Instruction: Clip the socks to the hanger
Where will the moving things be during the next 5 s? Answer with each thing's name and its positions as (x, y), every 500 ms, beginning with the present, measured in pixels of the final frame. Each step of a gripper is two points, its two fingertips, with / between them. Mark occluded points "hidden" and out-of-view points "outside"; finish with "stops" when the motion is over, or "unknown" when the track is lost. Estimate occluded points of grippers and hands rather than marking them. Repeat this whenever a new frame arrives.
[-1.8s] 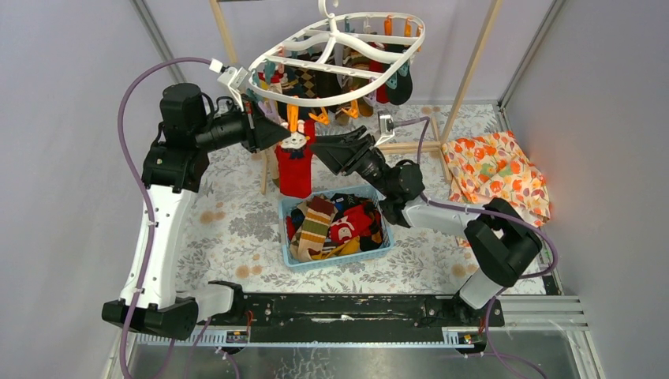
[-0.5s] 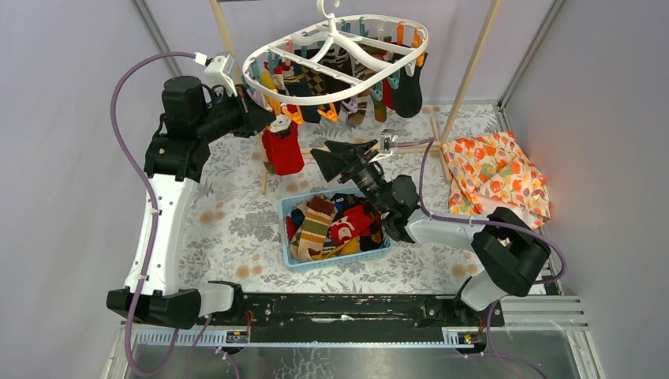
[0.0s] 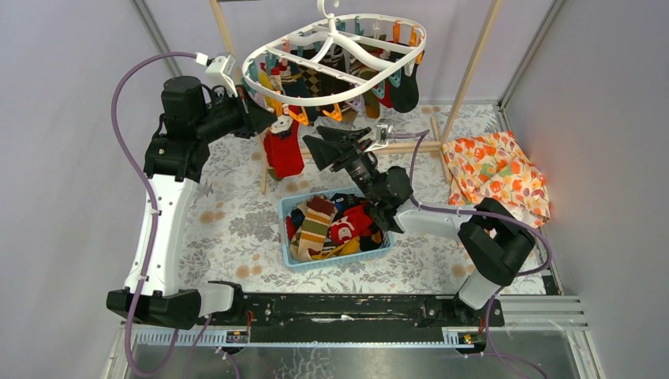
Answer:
red sock with bear face: (282, 144) (285, 146) (282, 146) (282, 147) (282, 146) (281, 145) (280, 148) (277, 154) (274, 138) (272, 147) (272, 136)
robot's left gripper: (275, 115)/(275, 115) (275, 116)/(275, 116) (274, 116)/(274, 116) (273, 116)/(273, 116) (273, 116)/(273, 116) (273, 116)/(273, 116) (259, 114)/(277, 117) (265, 118)/(283, 123) (275, 115)/(291, 117) (282, 108)/(292, 108) (286, 105)/(287, 105)
robot's right gripper: (306, 135)/(318, 126) (301, 131)/(311, 120) (297, 129)/(304, 118) (301, 124)/(306, 114) (299, 119)/(299, 105) (295, 120)/(295, 116) (300, 121)/(300, 121) (290, 123)/(292, 121) (284, 122)/(286, 121) (282, 121)/(284, 120) (275, 143)/(300, 126)

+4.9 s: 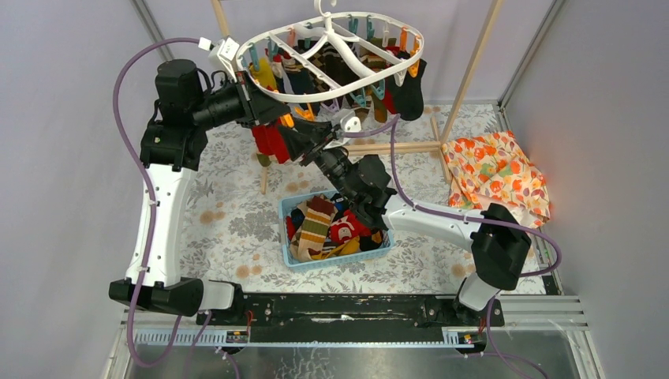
striped beige sock with maroon cuff: (313, 227) (313, 227) (313, 227) (313, 227) (312, 230) (311, 229) (316, 224) (326, 238) (327, 237) (328, 235) (328, 225)
brown argyle sock: hidden hidden hidden hidden hidden (303, 217) (304, 209) (314, 219) stops
robot's right gripper: (278, 126)/(288, 118) (314, 174)/(341, 162) (325, 200)/(348, 196) (303, 197)/(324, 197) (315, 201)/(325, 201) (323, 193)/(323, 193) (315, 195)/(315, 195) (321, 218)/(333, 215) (327, 216)/(336, 214) (333, 214)/(333, 214) (332, 181)/(332, 181)

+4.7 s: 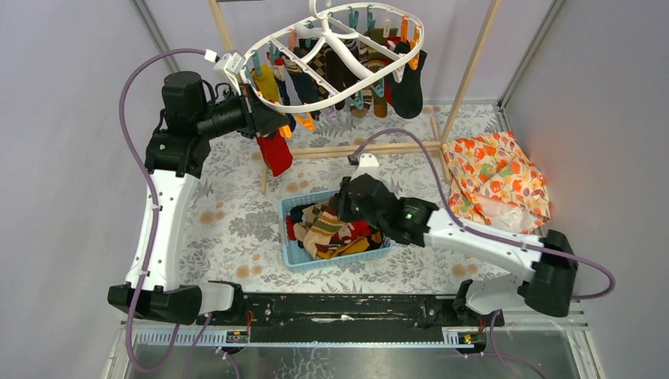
striped beige sock with maroon cuff: (324, 227) (330, 224) (335, 221) (341, 219) (342, 224) (344, 225) (344, 225) (345, 220) (346, 213) (356, 173) (323, 191)
robot's right gripper: (333, 204)/(333, 204) (330, 178)/(330, 178) (326, 168)/(326, 168) (340, 193)/(340, 193) (333, 190)/(347, 192) (350, 186)/(370, 189) (353, 195)/(374, 196) (362, 198)/(370, 198) (361, 177)/(361, 177) (342, 145)/(342, 145) (319, 155)/(319, 155)

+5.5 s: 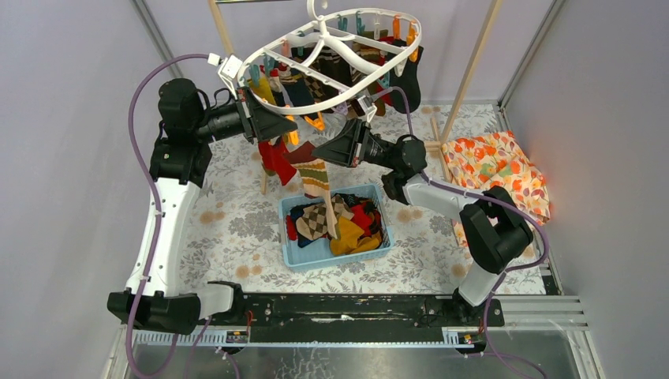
red sock with bear face: (276, 155) (275, 155) (275, 156) (274, 156) (275, 156) (275, 156) (275, 154) (276, 153) (284, 156) (288, 156) (291, 157)
striped beige sock with maroon cuff: (316, 182) (316, 174) (313, 183) (312, 175) (309, 176) (308, 171) (305, 168) (304, 162) (317, 156) (321, 160) (325, 160)
robot's left gripper: (297, 123)/(297, 123) (297, 124)/(298, 125) (297, 124)/(298, 124) (297, 124)/(297, 124) (297, 125)/(298, 125) (297, 125)/(297, 125) (294, 124)/(299, 128) (278, 124)/(293, 132) (235, 133)/(256, 139) (231, 192)/(253, 189) (235, 184)/(259, 184)
robot's right gripper: (310, 152)/(310, 152) (309, 149)/(309, 149) (306, 154)/(306, 154) (305, 153)/(305, 153) (304, 146)/(304, 146) (303, 141)/(303, 141) (302, 140)/(302, 140) (308, 140)/(303, 141) (351, 171)/(369, 171) (438, 184)/(469, 193) (456, 192)/(483, 204)

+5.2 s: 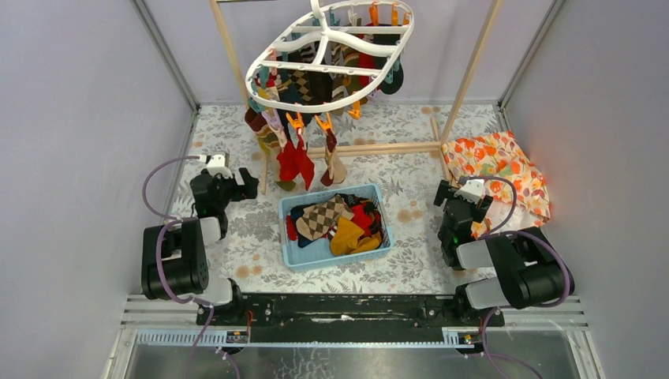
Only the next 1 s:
robot's left gripper: (233, 178)/(257, 178) (245, 183)/(270, 183) (239, 180)/(265, 179)

